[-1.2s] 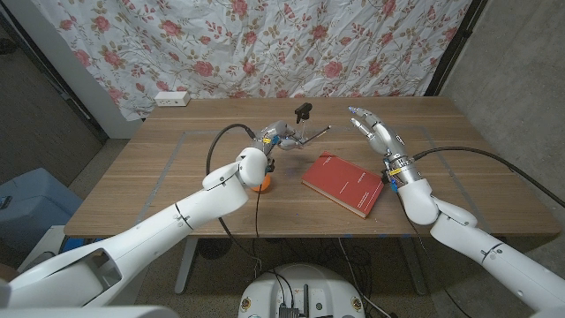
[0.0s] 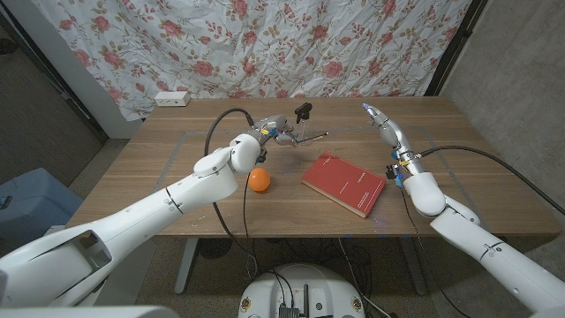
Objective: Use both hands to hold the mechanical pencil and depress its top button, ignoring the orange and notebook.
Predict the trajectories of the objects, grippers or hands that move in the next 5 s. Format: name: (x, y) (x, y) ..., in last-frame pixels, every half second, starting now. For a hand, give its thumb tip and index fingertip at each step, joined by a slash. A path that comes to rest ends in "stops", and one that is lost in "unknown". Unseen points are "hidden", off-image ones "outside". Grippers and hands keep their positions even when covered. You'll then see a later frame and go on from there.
mechanical pencil: (310, 139) (310, 142) (310, 145) (310, 148) (312, 152) (315, 156) (317, 159) (318, 161) stops
left robot hand: (297, 144)/(298, 140) (296, 146)/(298, 141) (295, 148)/(298, 143) (295, 150)/(298, 144) (298, 152)/(299, 147) (301, 155)/(304, 150) (303, 157)/(306, 152) (305, 159)/(308, 154) stops
right robot hand: (371, 122)/(363, 104) (372, 125)/(368, 106) (374, 128)/(374, 109) (375, 130)/(378, 111) (375, 133)/(380, 114) (375, 136)/(380, 117) (374, 137)/(380, 118) (374, 139)/(379, 120) stops

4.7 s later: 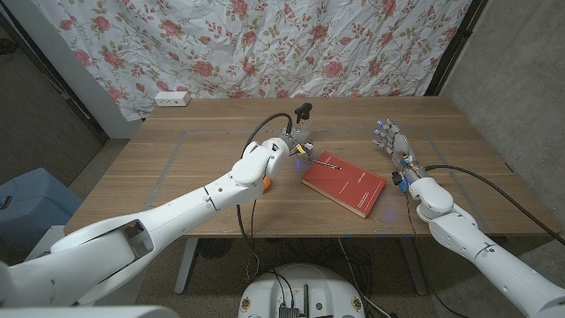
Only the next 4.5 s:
left robot hand: (309, 162)/(312, 155) (308, 162)/(312, 154) (305, 163)/(310, 151) (303, 164)/(309, 147) (301, 164)/(306, 143) (297, 160)/(298, 141) (292, 155)/(289, 138) (287, 149)/(281, 134) (280, 141)/(273, 129) (275, 136)/(268, 125)

